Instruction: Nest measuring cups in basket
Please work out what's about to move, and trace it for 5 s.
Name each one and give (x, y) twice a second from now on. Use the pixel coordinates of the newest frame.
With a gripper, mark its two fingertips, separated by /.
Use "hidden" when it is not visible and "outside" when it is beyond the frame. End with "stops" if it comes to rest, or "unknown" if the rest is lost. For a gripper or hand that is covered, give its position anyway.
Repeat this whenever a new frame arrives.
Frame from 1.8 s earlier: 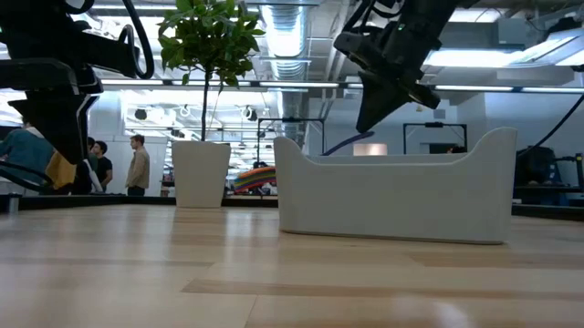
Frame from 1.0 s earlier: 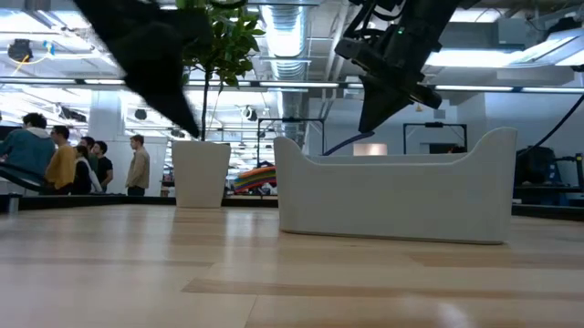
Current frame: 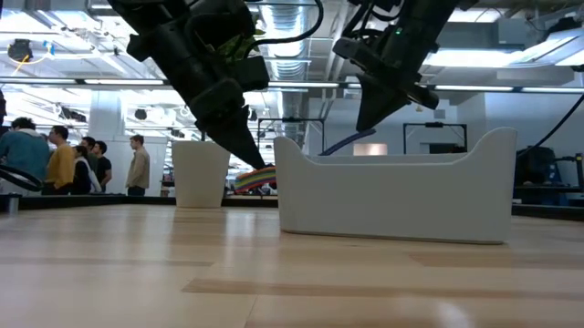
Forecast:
white plastic basket: (394, 192) (394, 192) (394, 192) (394, 192) (394, 192) (394, 193) (380, 193) (347, 193) (370, 194) (408, 196) (415, 196)
purple measuring cup: (335, 150) (325, 152) (316, 154) (308, 155) hidden hidden hidden hidden hidden hidden hidden
robot's left gripper: (260, 169)/(261, 169) (260, 169)/(261, 170) (260, 169)/(261, 170) (261, 170)/(262, 170) (267, 157)/(269, 156) (175, 154)/(177, 150) (138, 157)/(138, 155) (187, 148)/(191, 143) (194, 175)/(195, 169) (213, 136)/(215, 112) (120, 171)/(114, 166)
robot's right gripper: (356, 131)/(357, 132) (354, 130)/(357, 131) (364, 134)/(366, 135) (353, 136)/(354, 137) (365, 117)/(365, 117) (418, 141)/(418, 141) (396, 175)/(397, 175) (350, 155)/(351, 155) (348, 155)/(349, 156) (345, 154)/(347, 155) (369, 143)/(371, 143)

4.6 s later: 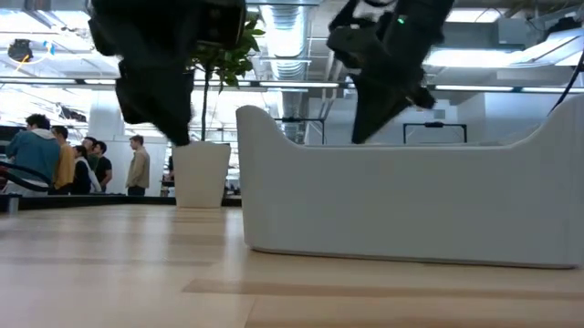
white plastic basket: (415, 196) (415, 196) (415, 196) (415, 196) (415, 196) (415, 196) (415, 196) (415, 196) (415, 196) (428, 197) (438, 199)
robot's left gripper: (191, 145)/(192, 125) (121, 171)/(115, 166) (123, 171)/(117, 166) (139, 172)/(135, 167) (174, 168)/(172, 163) (119, 174)/(114, 175) (1, 150)/outside (8, 170)/(0, 175) (13, 174)/(4, 179) (20, 174)/(12, 178) (27, 173)/(20, 178)
robot's right gripper: (350, 144)/(351, 145) (367, 150)/(368, 150) (368, 185)/(370, 185) (322, 158)/(323, 159) (342, 141)/(344, 142) (306, 133)/(308, 135) (255, 68)/(256, 69) (290, 95)/(290, 95) (262, 132)/(263, 132) (267, 164)/(267, 165) (268, 169)/(269, 169)

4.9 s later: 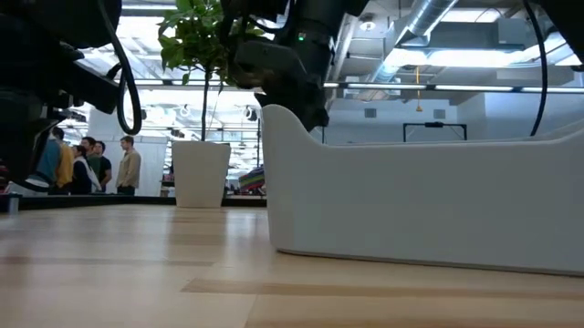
robot's left gripper: (25, 173)/(18, 178) (27, 173)/(20, 178) (32, 173)/(25, 178) (130, 166)/(129, 169) (175, 166)/(178, 167) (236, 171)/(242, 169) (242, 190)/(249, 188) (252, 197)/(259, 194) (222, 206)/(229, 203) (70, 174)/(71, 177) (89, 172)/(92, 175)
robot's right gripper: (267, 168)/(268, 169) (262, 169)/(264, 169) (260, 152)/(261, 153) (377, 61)/(377, 61) (420, 119)/(422, 120) (347, 134)/(349, 136) (350, 142)/(352, 144) (358, 150)/(360, 151) (352, 150)/(354, 152) (332, 135)/(334, 138) (314, 143)/(339, 164)

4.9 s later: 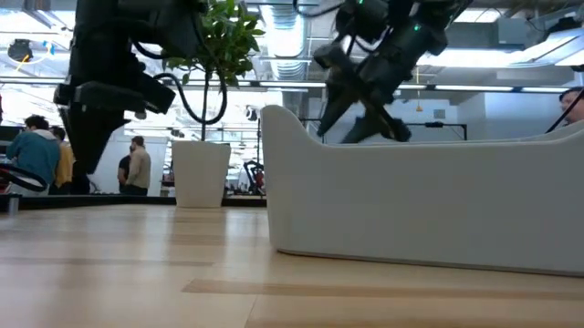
purple measuring cup: hidden hidden hidden hidden (255, 165) (259, 160) (265, 149) (274, 130) (297, 98) hidden (420, 55)
rainbow stack of measuring cups: hidden hidden hidden hidden (260, 190) (262, 187) (264, 182) (270, 168) (305, 116) (365, 58) (409, 107)
robot's left gripper: (83, 171)/(85, 173) (101, 174)/(104, 176) (102, 174)/(104, 176) (103, 174)/(106, 176) (140, 176)/(144, 176) (140, 176)/(144, 176) (141, 176)/(145, 176) (129, 175)/(133, 176) (113, 175)/(115, 178) (92, 185)/(93, 189) (89, 186)/(89, 190)
robot's right gripper: (316, 133)/(334, 151) (310, 149)/(345, 175) (295, 178)/(332, 204) (298, 180)/(329, 202) (293, 191)/(318, 211) (296, 193)/(313, 207) (291, 185)/(303, 195) (291, 182)/(300, 191) (306, 122)/(312, 129) (379, 60)/(385, 73) (392, 134)/(402, 146)

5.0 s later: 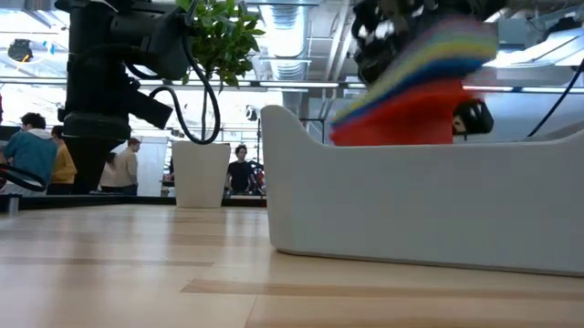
purple measuring cup: (420, 55) (396, 74) (372, 93) (352, 108) (352, 108) (352, 108) (352, 108) (342, 126) (332, 130) (327, 118) (327, 118)
rainbow stack of measuring cups: (409, 107) (406, 119) (404, 131) (401, 141) stops
robot's left gripper: (89, 186)/(89, 190) (90, 186)/(90, 190) (94, 187)/(95, 191) (121, 192)/(121, 194) (128, 192)/(127, 195) (132, 192)/(132, 195) (135, 192)/(135, 194) (137, 192)/(137, 194) (142, 192)/(142, 194) stops
robot's right gripper: (392, 134)/(402, 146) (377, 131)/(401, 162) (354, 51)/(377, 97) outside outside outside/(258, 12) (292, 66)/(292, 68) (314, 104)/(316, 108) (301, 52)/(303, 58) (291, 80)/(293, 84) (279, 115)/(281, 118)

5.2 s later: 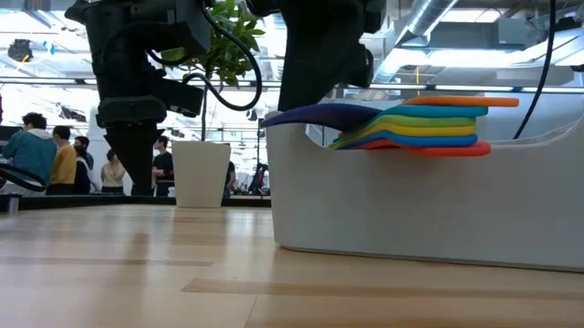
purple measuring cup: (327, 118) (327, 118) (350, 112) (420, 103) (426, 103) stops
robot's left gripper: (145, 192)/(145, 193) (146, 191)/(146, 193) (148, 191)/(148, 193) (151, 190)/(151, 192) (151, 190)/(152, 192) (155, 189)/(156, 191) (159, 189)/(160, 190) (160, 189)/(161, 190) (164, 188)/(165, 190) (168, 150)/(170, 148) (173, 59)/(170, 53)
robot's right gripper: (282, 118)/(284, 121) (298, 119)/(300, 121) (319, 119)/(321, 122) (348, 118)/(350, 121) (354, 5)/(354, 8) (390, 30)/(390, 31) (464, 57)/(462, 59) (463, 76)/(461, 78) (463, 85)/(462, 90) stops

